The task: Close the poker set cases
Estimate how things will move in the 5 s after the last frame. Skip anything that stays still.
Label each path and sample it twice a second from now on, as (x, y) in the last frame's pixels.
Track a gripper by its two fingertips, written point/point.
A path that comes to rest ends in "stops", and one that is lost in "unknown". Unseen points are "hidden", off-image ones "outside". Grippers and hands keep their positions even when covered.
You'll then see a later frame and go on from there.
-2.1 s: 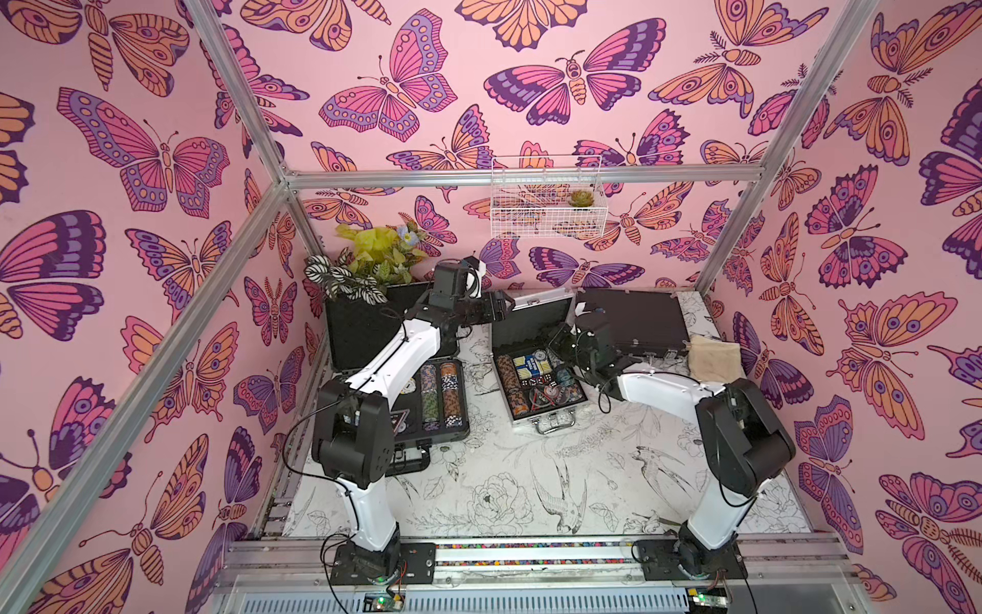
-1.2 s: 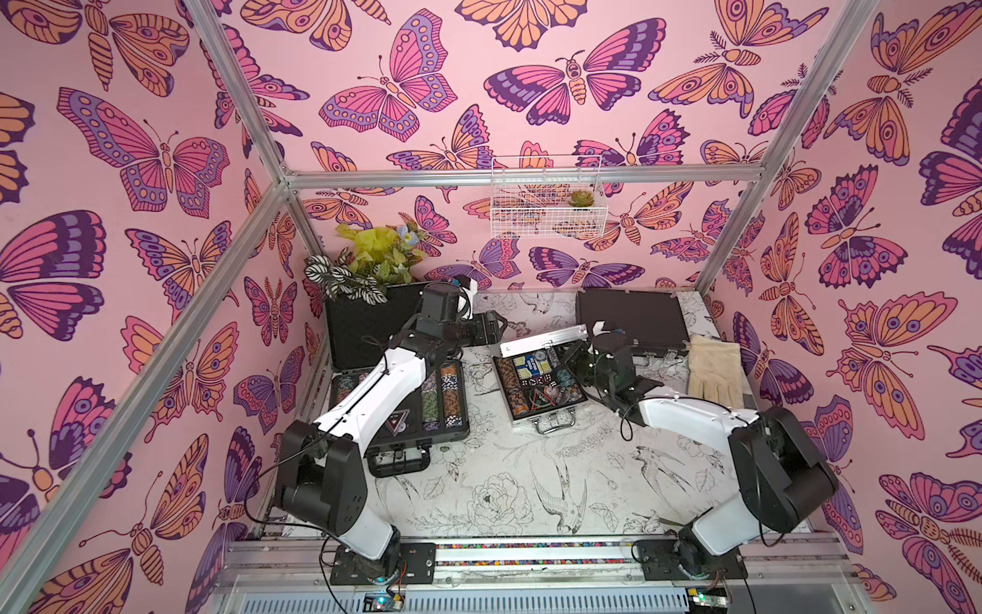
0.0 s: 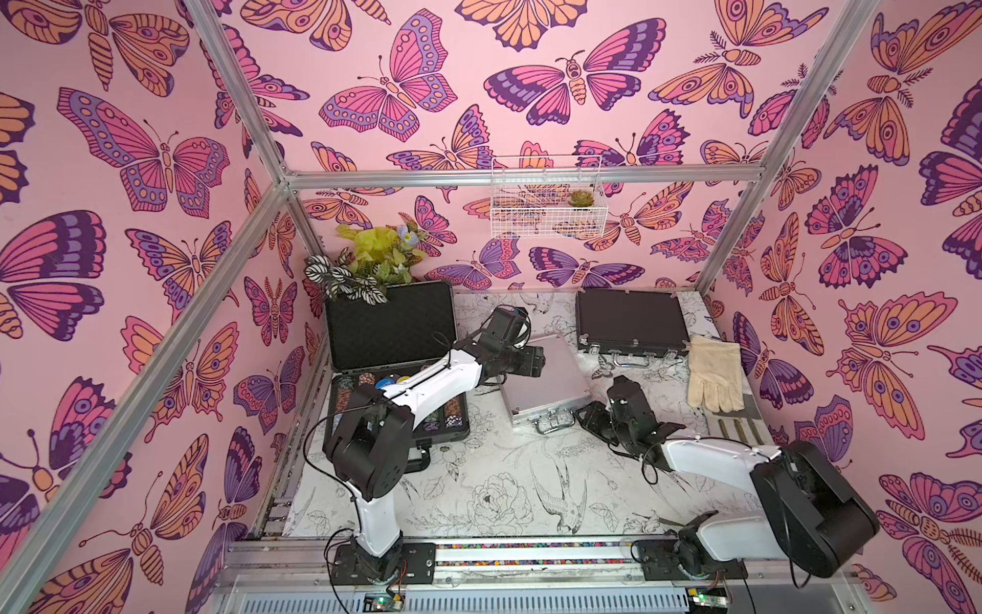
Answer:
robot's left gripper: (520, 359)/(546, 362) (522, 377)/(547, 381) (521, 377)/(546, 381) (521, 377)/(546, 381) (521, 378)/(546, 382) (521, 379)/(546, 383) stops
robot's right gripper: (575, 413)/(584, 419) (566, 393)/(574, 397) (549, 418)/(562, 421) (541, 418)/(556, 419) (541, 418)/(554, 419) (542, 418)/(554, 422) (540, 416)/(550, 421) (540, 415)/(550, 420) (542, 406)/(552, 411) (551, 419)/(558, 423) (554, 426)/(554, 426)

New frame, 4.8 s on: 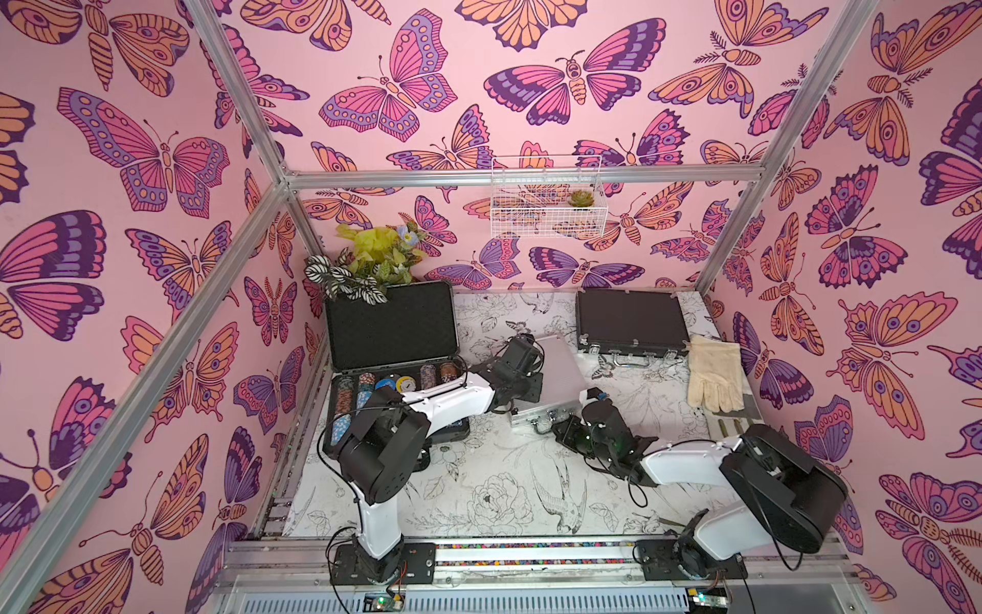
small silver poker case: (545, 379) (545, 379) (545, 379) (545, 379) (545, 379) (545, 379) (544, 379) (542, 377) (536, 369) (531, 346) (526, 328)
robot's left gripper: (525, 384)/(542, 387) (527, 384)/(540, 387) (526, 384)/(540, 387) (527, 385)/(540, 388) (527, 386)/(540, 388) (519, 391)/(540, 395) (504, 394)/(530, 399) (502, 395)/(528, 399) (498, 394)/(524, 398) (481, 389)/(508, 391) (474, 388)/(502, 389)
robot's right gripper: (552, 427)/(552, 427) (552, 418)/(552, 418) (552, 420)/(552, 420) (553, 422)/(553, 422) (550, 420)/(550, 420) (555, 411)/(556, 411) (574, 416)/(585, 418) (564, 417)/(574, 418) (551, 411)/(556, 413) (541, 388)/(546, 391) (543, 365)/(548, 369)

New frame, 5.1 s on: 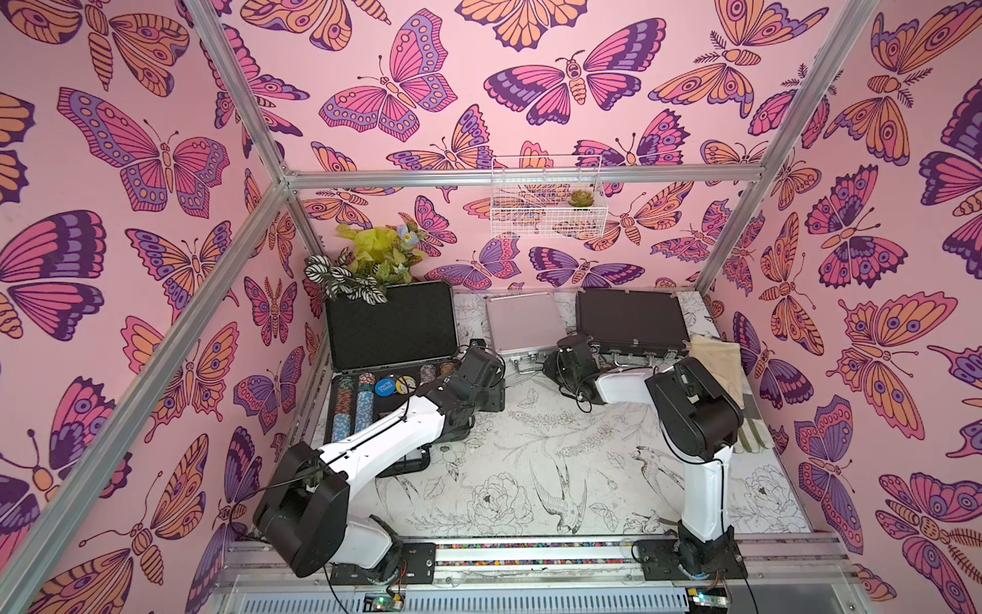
large black poker case: (394, 371) (394, 371) (394, 371) (394, 371) (394, 371) (394, 371) (394, 371) (394, 371) (408, 373) (425, 376) (442, 380)
robot's left gripper: (473, 388)/(500, 389) (472, 389)/(499, 391) (471, 389)/(499, 391) (469, 391)/(497, 392) (457, 398)/(481, 398) (415, 429)/(439, 421) (414, 458)/(434, 451) (417, 454)/(434, 451) (428, 445)/(442, 444) (462, 445)/(476, 444) (480, 460)/(494, 460)
robot's right gripper: (545, 363)/(550, 366) (547, 348)/(551, 352) (536, 347)/(541, 352) (520, 347)/(530, 354) (528, 368)/(538, 374) (513, 387)/(523, 392) (512, 385)/(522, 390) (511, 383)/(520, 389) (510, 384)/(520, 389) (515, 384)/(524, 389) (522, 376)/(532, 381)

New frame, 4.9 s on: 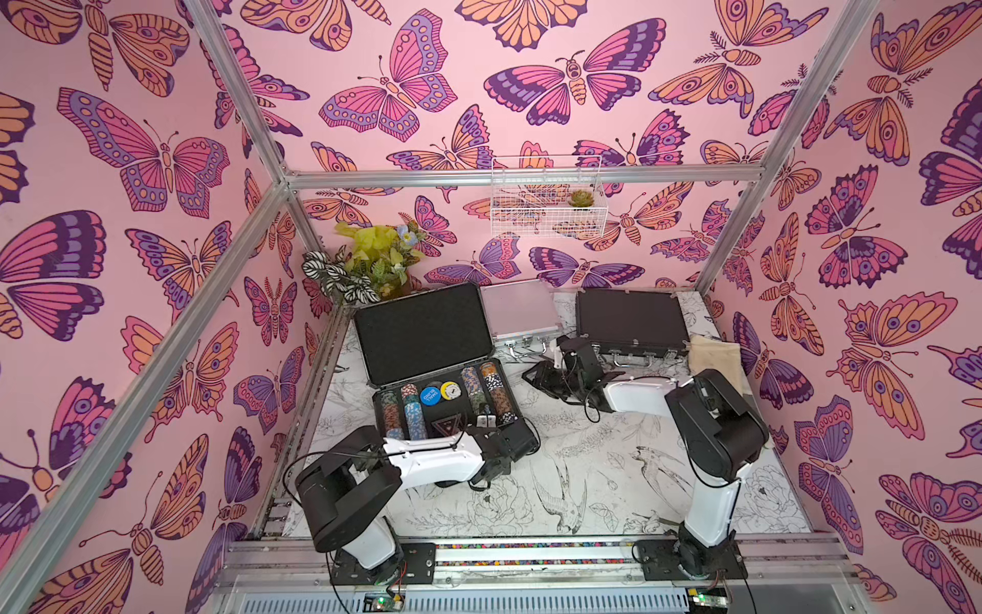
large black poker case: (439, 378) (454, 389) (486, 386) (523, 379) (545, 375) stops
robot's left gripper: (479, 456)/(493, 456) (483, 479)/(497, 481) (506, 479)/(520, 483) (553, 464)/(568, 470) (568, 461)/(592, 472) (537, 387)/(561, 390) (477, 345)/(495, 345) (472, 327)/(485, 327) (479, 319)/(490, 319) stops
robot's right gripper: (522, 376)/(532, 381) (525, 376)/(535, 381) (565, 355)/(575, 363) (594, 349)/(604, 357) (606, 356)/(616, 364) (601, 361)/(612, 368) (587, 365)/(598, 371) (580, 370)/(592, 375) (575, 374)/(587, 380) stops

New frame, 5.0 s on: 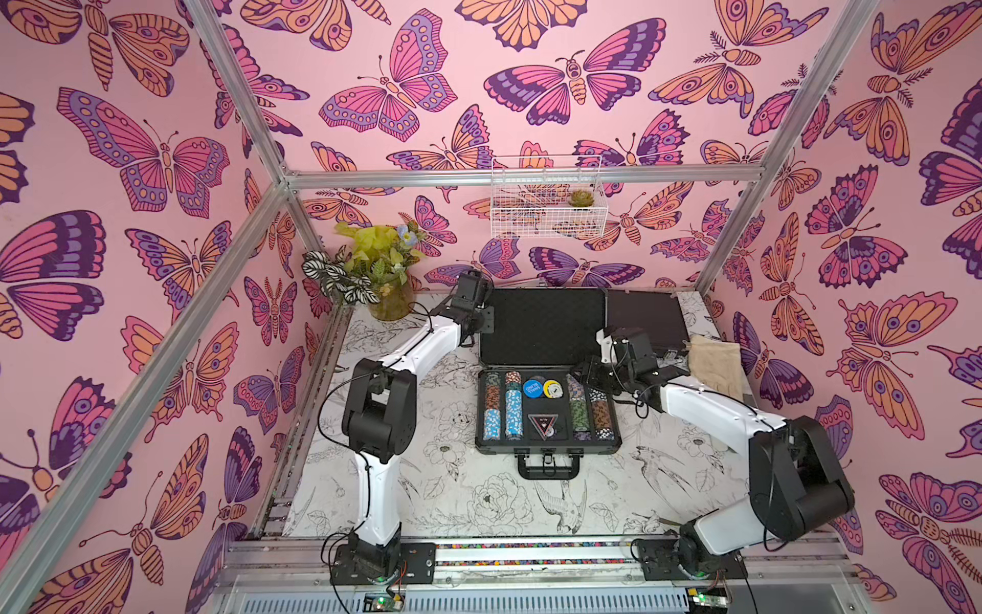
robot's left gripper: (477, 318)/(488, 318) (477, 325)/(481, 325) (481, 340)/(489, 341) (480, 313)/(498, 305) (494, 302)/(504, 287) (499, 290)/(501, 285) (498, 290)/(500, 286) (498, 296)/(499, 293) (498, 312)/(499, 309) (498, 327)/(499, 324) (493, 353)/(500, 343)
robot's right gripper: (570, 371)/(581, 376) (572, 372)/(585, 376) (584, 374)/(597, 379) (584, 377)/(597, 382) (582, 384)/(594, 388) (576, 390)/(588, 394) (574, 391)/(587, 395) (576, 385)/(588, 389) (600, 361)/(612, 368) (610, 351)/(621, 360) (612, 348)/(623, 357)

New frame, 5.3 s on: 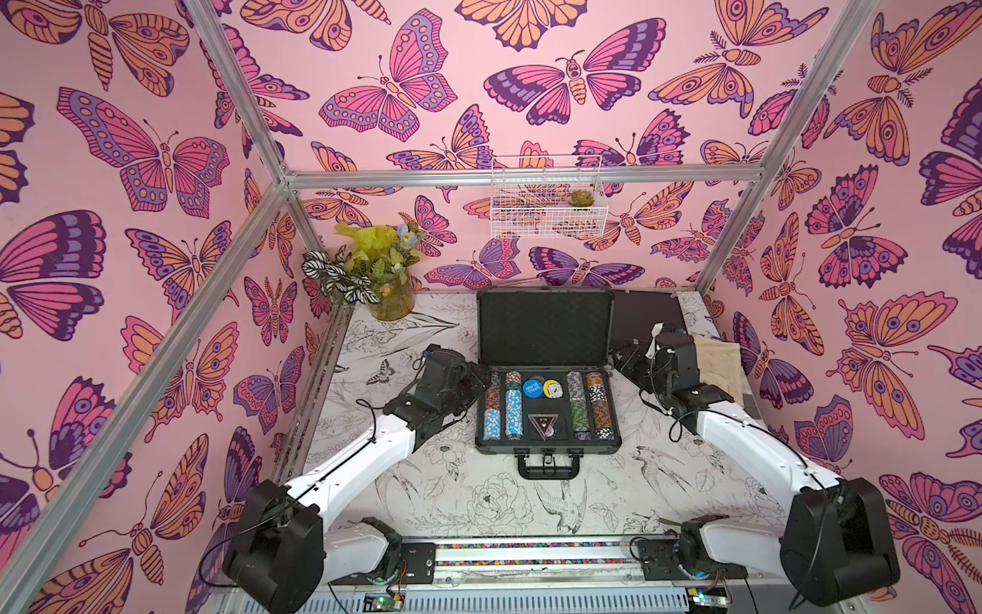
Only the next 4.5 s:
robot's left gripper: (477, 383)/(489, 371) (470, 355)/(483, 343) (489, 307)/(497, 297) (492, 287)/(497, 280) stops
robot's right gripper: (613, 351)/(624, 360) (611, 359)/(623, 367) (599, 365)/(611, 372) (598, 368)/(609, 374) (596, 369)/(608, 376) (597, 369)/(608, 376) (601, 363)/(613, 370) (600, 366)/(612, 372) (601, 368)/(613, 375) (612, 369)/(625, 377)

